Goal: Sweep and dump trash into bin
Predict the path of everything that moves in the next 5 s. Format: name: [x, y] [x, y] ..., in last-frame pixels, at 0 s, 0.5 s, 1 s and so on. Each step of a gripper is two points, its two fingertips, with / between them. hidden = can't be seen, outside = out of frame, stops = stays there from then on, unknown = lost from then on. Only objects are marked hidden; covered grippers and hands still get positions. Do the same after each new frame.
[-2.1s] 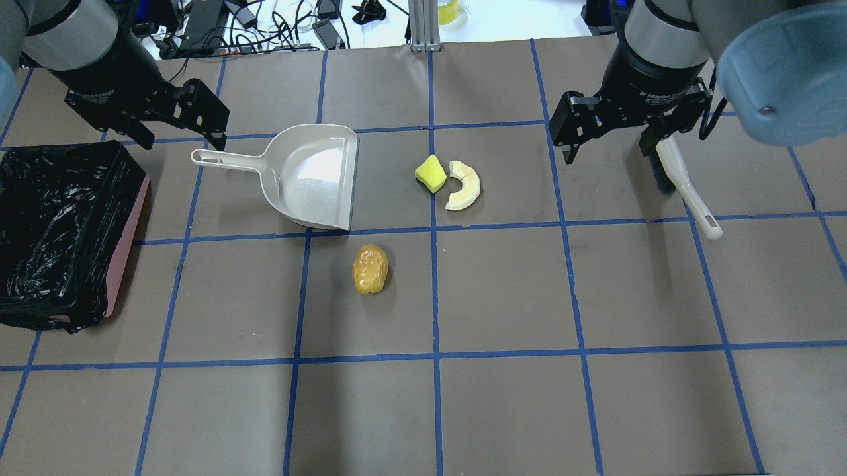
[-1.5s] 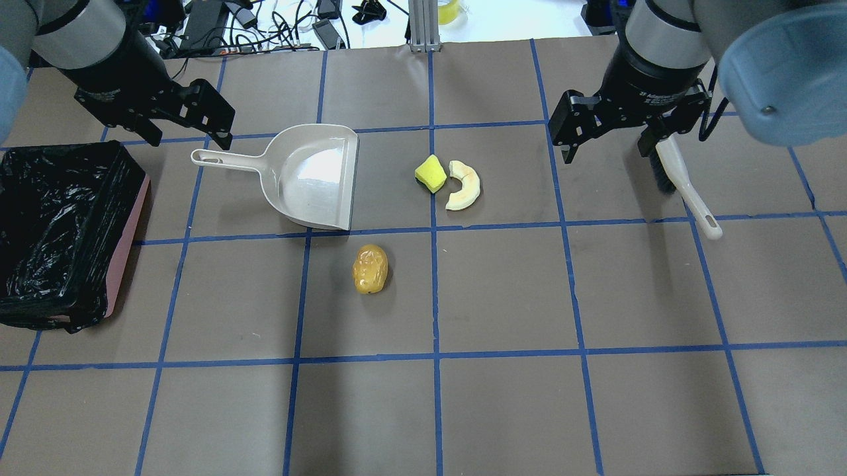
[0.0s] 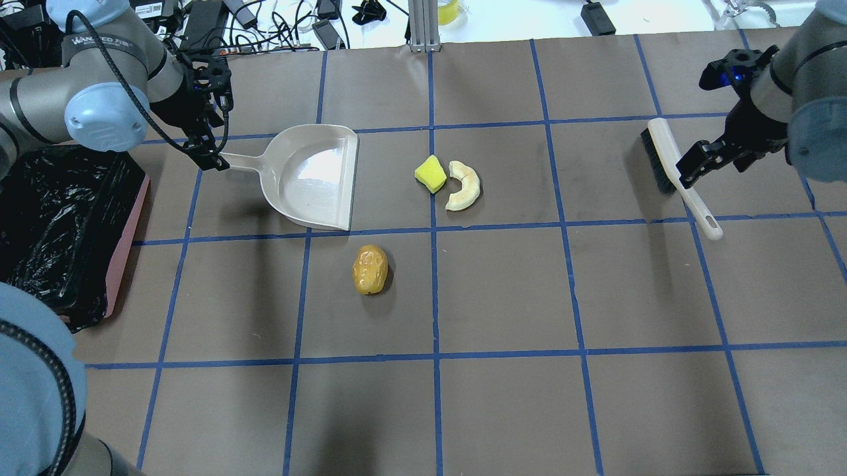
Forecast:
white dustpan: [298, 175] [298, 175] [298, 175] [298, 175] [300, 173] [304, 169] [310, 169] [315, 171] [316, 172] [315, 172] [302, 174]
white hand brush with black bristles: [678, 172] [678, 172] [678, 172] [677, 172] [653, 171] [598, 163] [547, 167] [498, 175] [450, 177] [407, 176] [413, 159]
yellow sponge piece: [430, 173] [430, 173] [430, 173] [430, 173] [430, 173] [430, 173] [430, 173] [430, 173] [402, 176] [367, 179] [340, 189]
pale curved peel piece: [464, 185] [464, 185] [464, 185] [464, 185] [464, 185] [464, 185] [464, 185] [463, 185] [431, 189] [390, 193] [371, 198]
robot's left gripper: [229, 134]/[231, 173] [240, 146]/[240, 183] [249, 151]/[249, 187] [257, 161]/[257, 195] [267, 160]/[266, 193] [273, 171]/[273, 180] [281, 176]/[281, 180] stops
robot's right gripper: [676, 196]/[724, 181] [680, 209]/[726, 197] [680, 220]/[721, 210] [688, 220]/[708, 216] [690, 215]/[703, 213] [617, 203]/[631, 202] [536, 213]/[551, 212] [484, 222]/[498, 222] [432, 220]/[446, 222] [364, 220]/[377, 223] [323, 214]/[336, 219]

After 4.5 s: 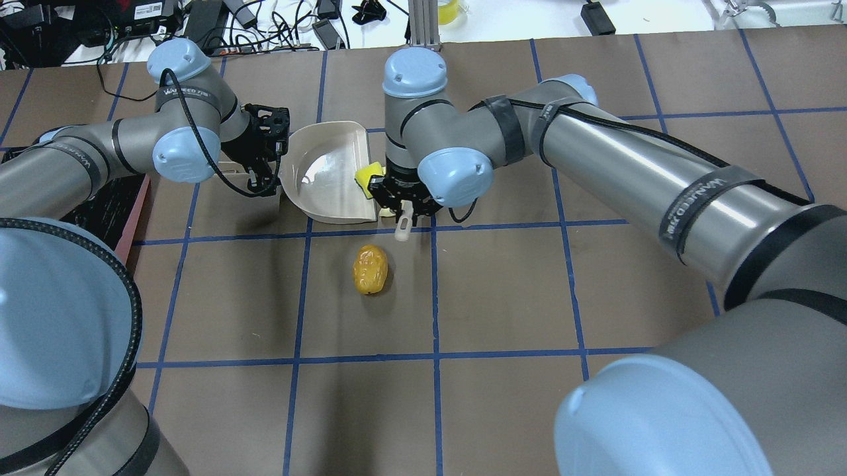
white dustpan: [316, 172] [303, 174] [291, 176] [280, 181] [280, 196] [275, 211] [277, 226] [277, 229] stops
white hand brush with black bristles: [406, 177] [412, 160] [419, 143] [428, 140] [450, 187] [457, 229] [426, 265] [412, 256] [398, 246] [376, 248] [339, 239]
yellow sponge piece: [369, 178] [343, 188] [316, 197] [295, 209] [296, 226] [290, 243] [294, 259] [294, 261] [294, 262] [291, 262] [284, 263]
pale curved peel piece: [392, 193] [373, 197] [354, 202] [340, 207] [345, 216] [348, 223] [352, 228] [351, 230] [349, 230] hidden hidden
robot's left gripper: [284, 182]/[284, 186] [284, 182]/[284, 185] [278, 180]/[278, 183] [246, 184]/[245, 188] [251, 200]/[250, 204] [241, 217]/[240, 220] [246, 236]/[245, 240] stops
robot's right gripper: [369, 220]/[382, 223] [322, 215]/[335, 219] [365, 192]/[379, 195] [421, 176]/[436, 178] [444, 219]/[460, 221] [438, 272]/[453, 275] [407, 304]/[422, 309] [389, 294]/[403, 298] [381, 290]/[396, 293] [362, 299]/[376, 301] [323, 295]/[337, 298]

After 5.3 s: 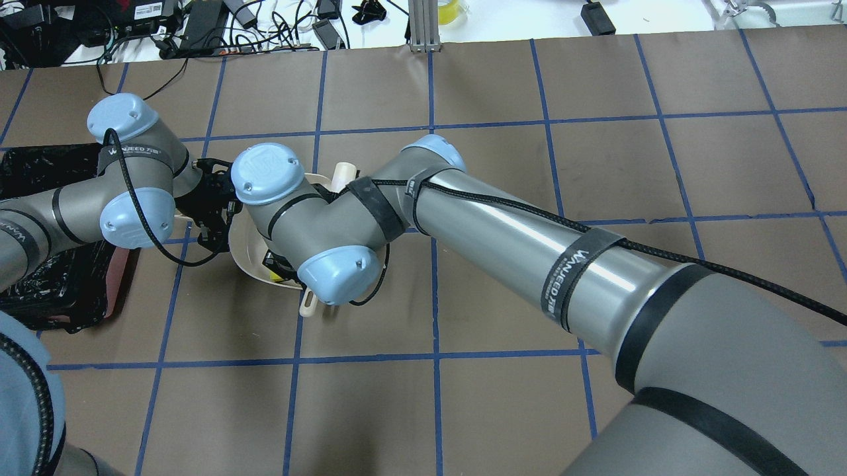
white hand brush with black bristles: [326, 235] [322, 239] [324, 247] [339, 266] [353, 288] [345, 290] [322, 275] [316, 265] [341, 253] [408, 223] [511, 172]
orange-brown potato: hidden hidden [349, 263] [349, 263] hidden hidden hidden hidden hidden [303, 258] [301, 252]
robot's right gripper: [304, 285]/[318, 288] [290, 282]/[304, 286] [303, 293]/[318, 297] [335, 328]/[350, 330] [350, 350]/[365, 351] [339, 343]/[353, 345] [302, 322]/[316, 325] [292, 313]/[306, 317] [317, 311]/[332, 314] [403, 267]/[419, 268] [543, 209]/[560, 210]

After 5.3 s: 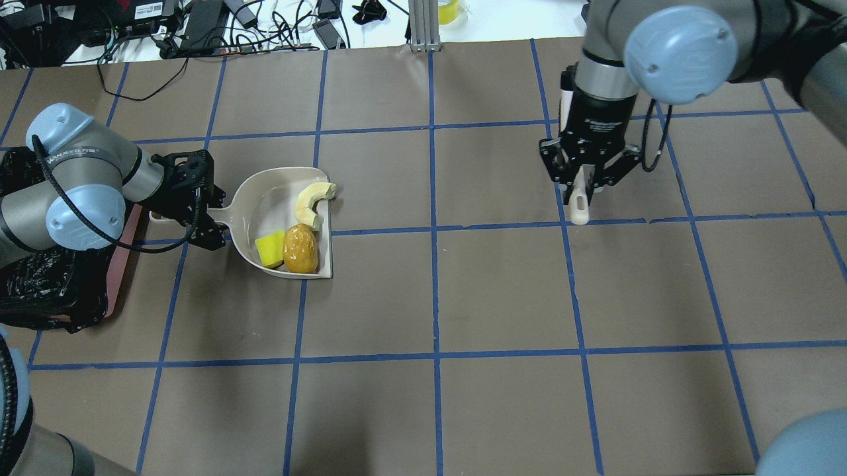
white dustpan: [269, 221] [183, 207] [97, 193] [29, 182] hidden hidden hidden [23, 229] [29, 229] stops
white hand brush with black bristles: [572, 141] [611, 149] [650, 157] [680, 163] [677, 167] stops
yellow sponge piece: [270, 249] [181, 233] [91, 218] [21, 206] hidden [1, 257] hidden hidden hidden hidden hidden
pale curved peel piece: [312, 204] [220, 183] [127, 162] [54, 145] hidden [49, 239] [64, 231] [79, 222] hidden hidden hidden
orange-brown potato: [300, 249] [214, 228] [128, 208] [60, 192] hidden [57, 272] hidden hidden [49, 272] stops
robot's left gripper: [237, 227]/[237, 229] [183, 202]/[183, 204] [72, 186]/[73, 187] outside outside outside outside outside outside outside outside
robot's right gripper: [606, 196]/[623, 198] [668, 198]/[684, 197] [684, 206]/[699, 205] [689, 211]/[704, 210] [686, 216]/[700, 214] [683, 215]/[704, 214] [680, 213]/[711, 210] [684, 195]/[732, 190] [696, 137]/[760, 135] [650, 122]/[717, 124] [600, 126]/[668, 126]

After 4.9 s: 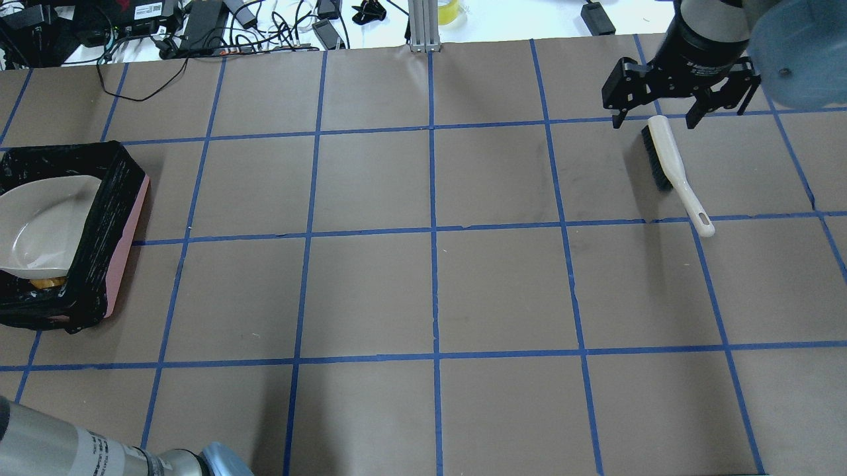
white dustpan: [29, 227] [29, 227] [29, 227] [29, 225] [27, 215] [21, 209] [19, 186] [65, 172] [211, 146] [264, 151] [284, 156]
robot's left gripper: outside outside outside outside outside outside outside [1, 165]/[1, 169] [156, 144]/[156, 147] [220, 147]/[219, 151] [239, 139]/[238, 152]
robot's right gripper: [611, 124]/[679, 125] [584, 128]/[652, 126] [584, 129]/[653, 127] [583, 131]/[652, 129] [583, 130]/[652, 129] [582, 130]/[650, 129] [582, 133]/[650, 132] [594, 138]/[663, 134] [598, 134]/[669, 130] stops

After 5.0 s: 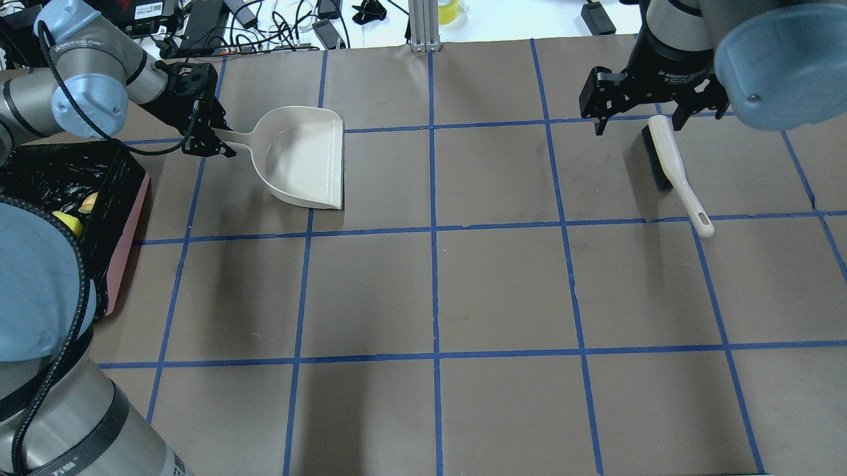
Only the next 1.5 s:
robot's left gripper: [239, 138]/[238, 152] [239, 108]/[244, 144] [215, 100]/[247, 126] [162, 106]/[223, 111]
robot's right gripper: [601, 130]/[671, 126] [601, 129]/[672, 125] [602, 127]/[674, 124] [578, 125]/[647, 126]

